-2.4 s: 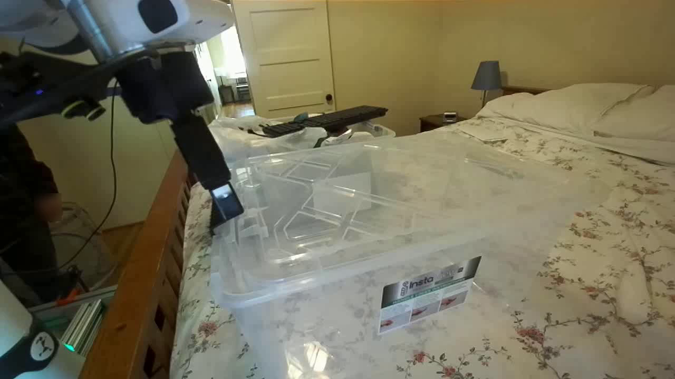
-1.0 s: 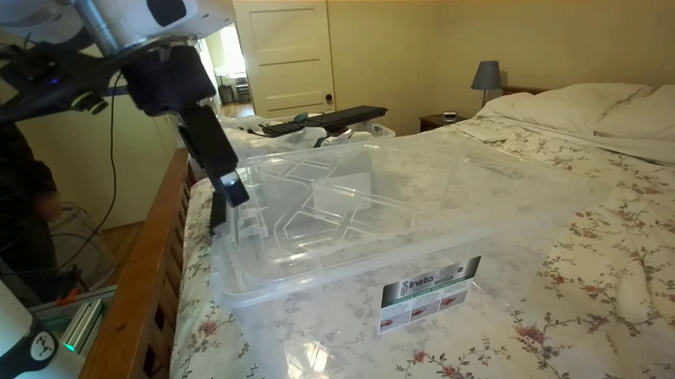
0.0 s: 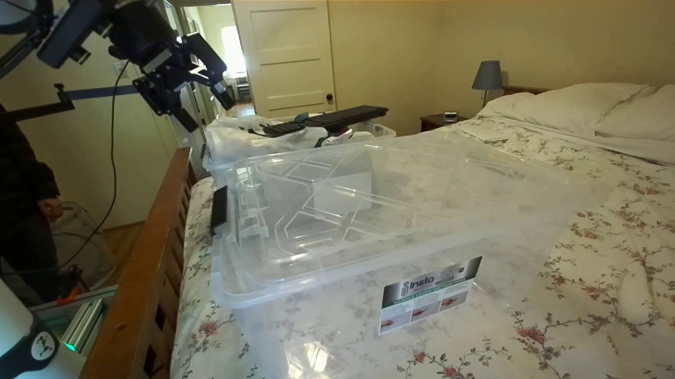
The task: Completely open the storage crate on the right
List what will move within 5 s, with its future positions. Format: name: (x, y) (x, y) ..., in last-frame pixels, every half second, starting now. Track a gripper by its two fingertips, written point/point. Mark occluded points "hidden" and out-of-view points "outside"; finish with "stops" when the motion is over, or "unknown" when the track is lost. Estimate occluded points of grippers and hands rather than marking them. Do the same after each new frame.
gripper: (230, 108)/(197, 128) (237, 103)/(205, 126) (245, 124)/(212, 145) (259, 152)/(225, 169) (264, 154)/(230, 171) (269, 152)/(236, 168) (273, 157)/(238, 172) (274, 158)/(238, 173) (273, 147)/(236, 165) (279, 152)/(244, 171) (281, 156)/(246, 174)

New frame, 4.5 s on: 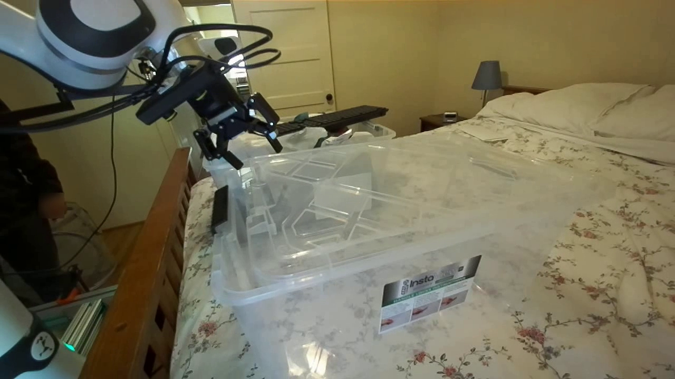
gripper: (279, 151)/(244, 170) (281, 156)/(246, 174) (271, 156)/(231, 174) (244, 181)/(197, 193) (244, 158)/(201, 173) (254, 153)/(217, 169) (276, 138)/(241, 158) (285, 147)/(250, 168) (284, 133)/(245, 154) (278, 148)/(236, 168) (272, 157)/(229, 175)

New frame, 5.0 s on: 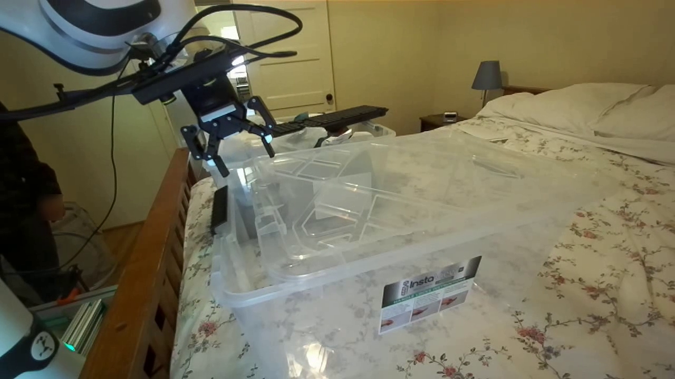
clear plastic crate lid: (407, 197) (411, 195) (415, 193) (423, 192) (435, 187) (444, 175) (445, 157) (447, 139) (440, 116) (443, 108) (443, 117)
gripper: (272, 157)/(229, 175) (275, 158)/(235, 177) (286, 145)/(253, 165) (300, 157)/(270, 181) (301, 162)/(284, 177) (314, 113)/(309, 120) (333, 85)/(331, 88) (356, 52)/(352, 55) outside outside outside

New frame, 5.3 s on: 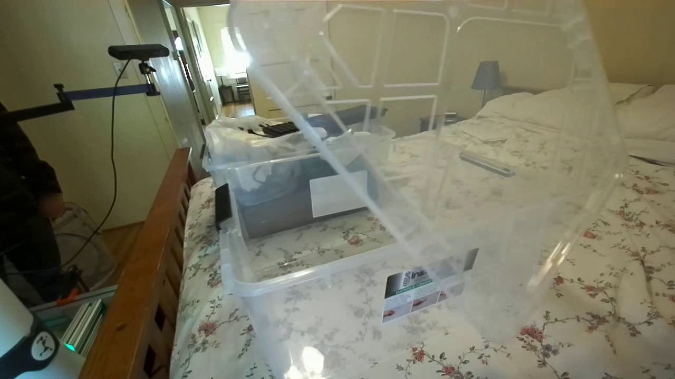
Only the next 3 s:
clear plastic crate lid: (443, 121) (410, 127) (419, 173) (417, 173) (450, 172) (522, 175) (510, 183)
gripper: outside outside outside outside/(425, 9) outside outside outside

